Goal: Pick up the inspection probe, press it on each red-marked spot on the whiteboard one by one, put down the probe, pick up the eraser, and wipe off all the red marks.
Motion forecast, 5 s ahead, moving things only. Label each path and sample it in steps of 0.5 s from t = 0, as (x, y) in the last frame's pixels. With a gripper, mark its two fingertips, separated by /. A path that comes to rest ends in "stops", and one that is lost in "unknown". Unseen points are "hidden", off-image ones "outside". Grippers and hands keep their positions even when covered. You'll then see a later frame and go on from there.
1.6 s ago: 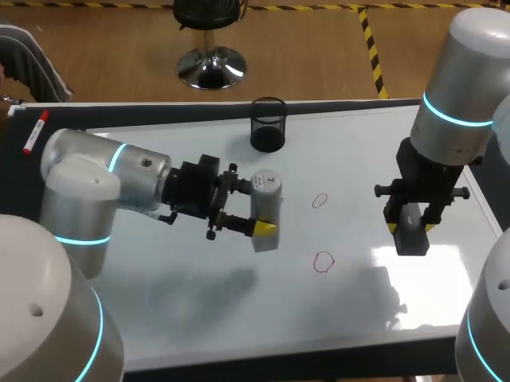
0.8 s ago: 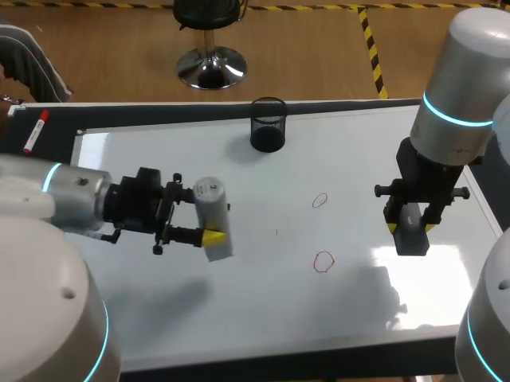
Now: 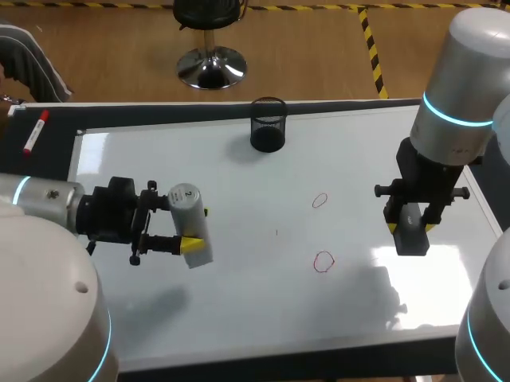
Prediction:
dark grey whiteboard eraser: (410, 228) (392, 235) (374, 242) (354, 251) (327, 258) (308, 268) (297, 276) (289, 281) (308, 277) (329, 270) (340, 264)
robot's right gripper: (392, 232)/(416, 233) (391, 234)/(415, 236) (364, 241)/(389, 242) (339, 252)/(364, 252) (312, 258)/(336, 258) (292, 266)/(315, 264) (278, 279)/(301, 275) (275, 281)/(297, 277) (292, 279)/(314, 277) (315, 273)/(337, 273) (339, 265)/(361, 268)

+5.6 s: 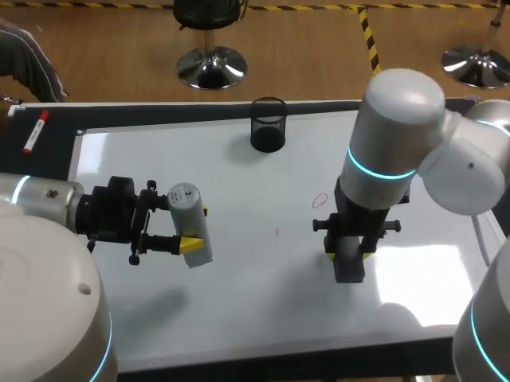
silver cylindrical inspection probe: (190, 226) (190, 226) (190, 226) (190, 226) (190, 226) (190, 226) (190, 226) (190, 226) (190, 226) (195, 220) (213, 203)
dark grey whiteboard eraser: (348, 257) (337, 259) (326, 261) (334, 261) (358, 257) (380, 244) (396, 230) (403, 225) stops
robot's left gripper: (207, 212)/(204, 238) (207, 212)/(204, 238) (207, 212)/(204, 238) (207, 212)/(204, 238) (207, 212)/(204, 238) (207, 212)/(204, 238) (207, 212)/(204, 238) (207, 212)/(204, 238) (207, 212)/(204, 238) (209, 207)/(207, 232) (229, 191)/(224, 215)
robot's right gripper: (334, 258)/(357, 259) (310, 260)/(332, 259) (306, 265)/(328, 264) (317, 264)/(339, 264) (347, 261)/(370, 261) (365, 249)/(387, 248) (383, 234)/(406, 233) (386, 230)/(409, 229) stops

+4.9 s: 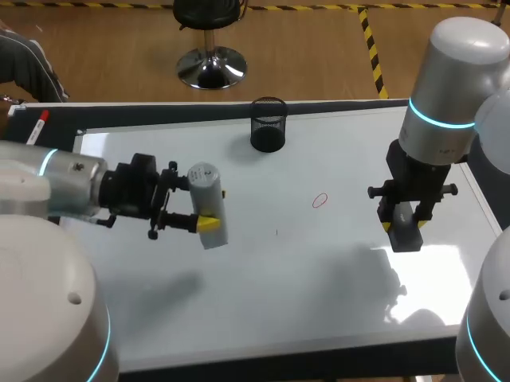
silver cylindrical inspection probe: (208, 206) (232, 189) (253, 181) (270, 170) (289, 165) (307, 161) (320, 161) (320, 163) (318, 165) (321, 169) (322, 170)
robot's left gripper: (224, 195)/(220, 219) (248, 179)/(242, 201) (268, 171)/(262, 192) (286, 162)/(280, 182) (306, 152)/(300, 172) (323, 151)/(318, 170) (335, 153)/(330, 170) (337, 155)/(332, 172) (333, 158)/(328, 175) (335, 161)/(331, 178) (336, 162)/(332, 179)

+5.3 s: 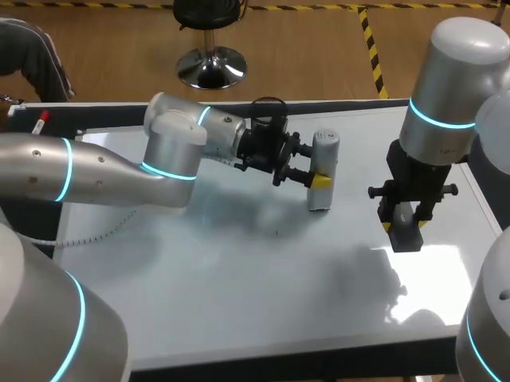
silver cylindrical inspection probe: (323, 170) (325, 173) (324, 175) (324, 175) (324, 175) (324, 175) (324, 175) (325, 171) (325, 165) (314, 161) (303, 157)
robot's left gripper: (337, 164)/(332, 180) (339, 167)/(335, 183) (339, 168)/(334, 184) (338, 168)/(334, 184) (338, 168)/(334, 184) (338, 168)/(334, 184) (339, 168)/(334, 185) (340, 164)/(335, 181) (341, 157)/(336, 174) (333, 153)/(328, 170) (321, 149)/(316, 166)

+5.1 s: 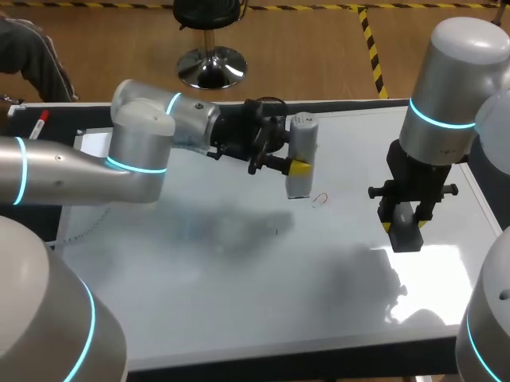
silver cylindrical inspection probe: (301, 156) (275, 157) (246, 158) (229, 164) (224, 165) (220, 167) stops
dark grey whiteboard eraser: (403, 225) (403, 225) (403, 225) (403, 225) (400, 222) (398, 218) (385, 214) (358, 206) (341, 202) (328, 203) (314, 204)
robot's left gripper: (317, 148)/(312, 165) (289, 147)/(284, 165) (261, 149)/(256, 167) (243, 153)/(239, 172) (232, 157)/(228, 177) stops
robot's right gripper: (387, 230)/(410, 229) (387, 230)/(410, 229) (387, 230)/(410, 229) (387, 230)/(410, 229) (387, 230)/(410, 229) (386, 228)/(409, 227) (371, 215)/(394, 213) (344, 211)/(366, 207) (326, 205)/(347, 201) (314, 207)/(335, 202) (301, 209)/(321, 204)

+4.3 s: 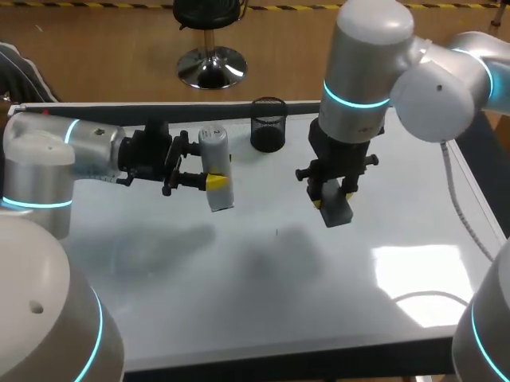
dark grey whiteboard eraser: (333, 202) (321, 204) (304, 206) (291, 207) (293, 209) (303, 208) (322, 204) (334, 198) (318, 194) (302, 198) (308, 200)
robot's right gripper: (318, 207)/(339, 202) (307, 208)/(328, 203) (292, 211)/(312, 206) (276, 213)/(295, 208) (278, 215)/(298, 211) (290, 214)/(309, 211) (310, 213)/(330, 210) (323, 203)/(343, 201) (304, 199)/(324, 195) (286, 204)/(305, 201) (288, 209)/(306, 206)

